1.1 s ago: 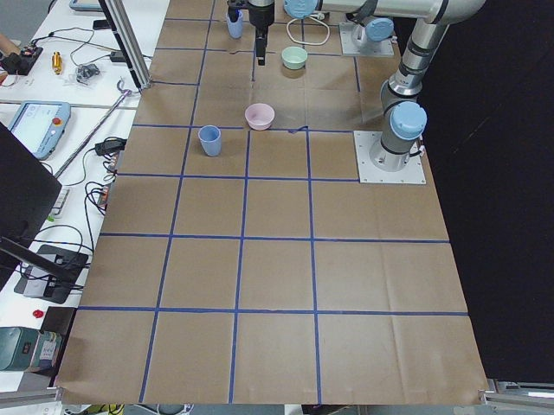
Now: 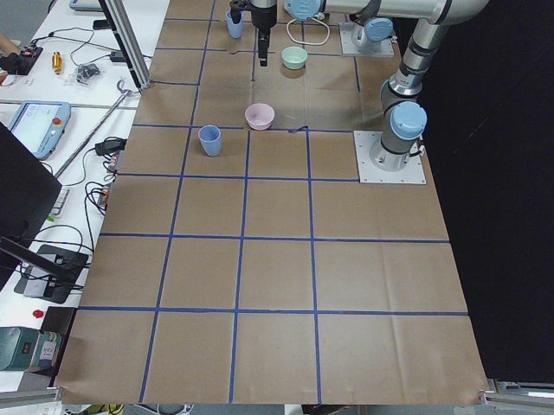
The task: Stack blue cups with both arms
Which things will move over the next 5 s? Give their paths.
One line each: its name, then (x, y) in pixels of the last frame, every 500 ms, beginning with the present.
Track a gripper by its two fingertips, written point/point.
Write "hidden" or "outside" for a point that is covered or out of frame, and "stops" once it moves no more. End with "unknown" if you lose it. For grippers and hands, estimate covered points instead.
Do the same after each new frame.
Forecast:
blue cup: (210, 141) (210, 141) (210, 141) (210, 141) (210, 141) (210, 141) (209, 127) (211, 111) (218, 93) (223, 77) (223, 77)
right gripper: (263, 67)/(263, 63) (242, 85)/(242, 81) (222, 104)/(222, 100) (211, 118)/(211, 114) (211, 128)/(211, 123) (210, 138)/(211, 133) (208, 123)/(209, 119) (211, 106)/(212, 103) (217, 88)/(218, 85) (224, 71)/(225, 68) (232, 66)/(232, 63)

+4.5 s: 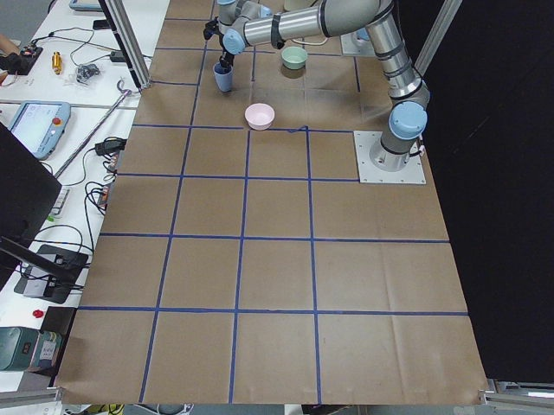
blue cup: hidden hidden hidden (228, 9) (220, 32) (219, 46) (220, 56) (221, 61) (222, 66) stops
right gripper: (223, 72)/(224, 68) (231, 67)/(232, 63) (239, 61)/(239, 58) (247, 58)/(247, 55) (259, 65)/(259, 61) (262, 67)/(262, 64) stops
left gripper: outside outside outside outside (218, 29)/(218, 25) (219, 37)/(219, 34) (220, 44)/(220, 41) (220, 39)/(220, 35) (221, 33)/(221, 29) outside outside

